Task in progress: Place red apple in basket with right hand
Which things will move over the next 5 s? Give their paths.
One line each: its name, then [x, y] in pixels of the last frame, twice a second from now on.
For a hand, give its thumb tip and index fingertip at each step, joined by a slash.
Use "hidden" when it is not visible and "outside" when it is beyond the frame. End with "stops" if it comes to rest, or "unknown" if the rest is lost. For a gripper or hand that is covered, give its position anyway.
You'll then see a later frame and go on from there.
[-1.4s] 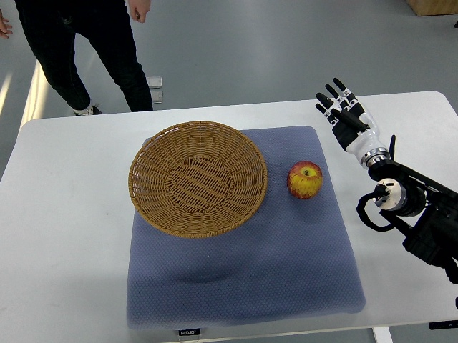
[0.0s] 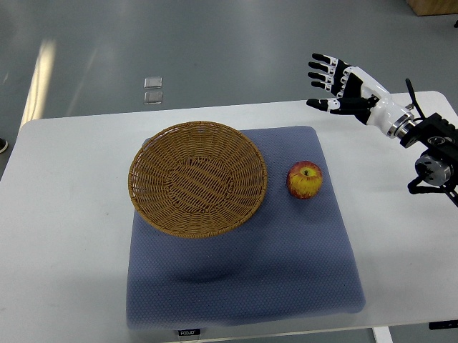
red-yellow apple: [305, 180] [305, 180] [305, 180] [305, 180] [305, 180] [302, 174] [297, 160] [245, 152] [209, 171] [204, 180] [208, 181]
white and black robot hand: [308, 103]/[313, 56] [314, 138]/[300, 98] [321, 173]/[287, 140] [324, 194]/[278, 167] [321, 196]/[276, 170] [316, 189]/[278, 168] [308, 175]/[276, 158] [257, 165]/[223, 153] [222, 183]/[186, 171] [216, 192]/[181, 178] [217, 191]/[175, 172]

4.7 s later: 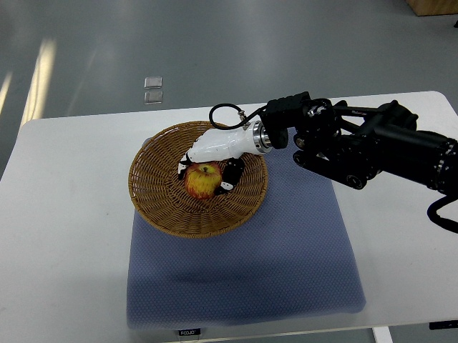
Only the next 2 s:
red-yellow apple: [203, 180] [211, 182] stops
white and black robot hand: [215, 193]/[180, 178] [218, 189]/[172, 169] [206, 155]/[175, 114] [208, 118]/[195, 64] [251, 83]/[266, 44]

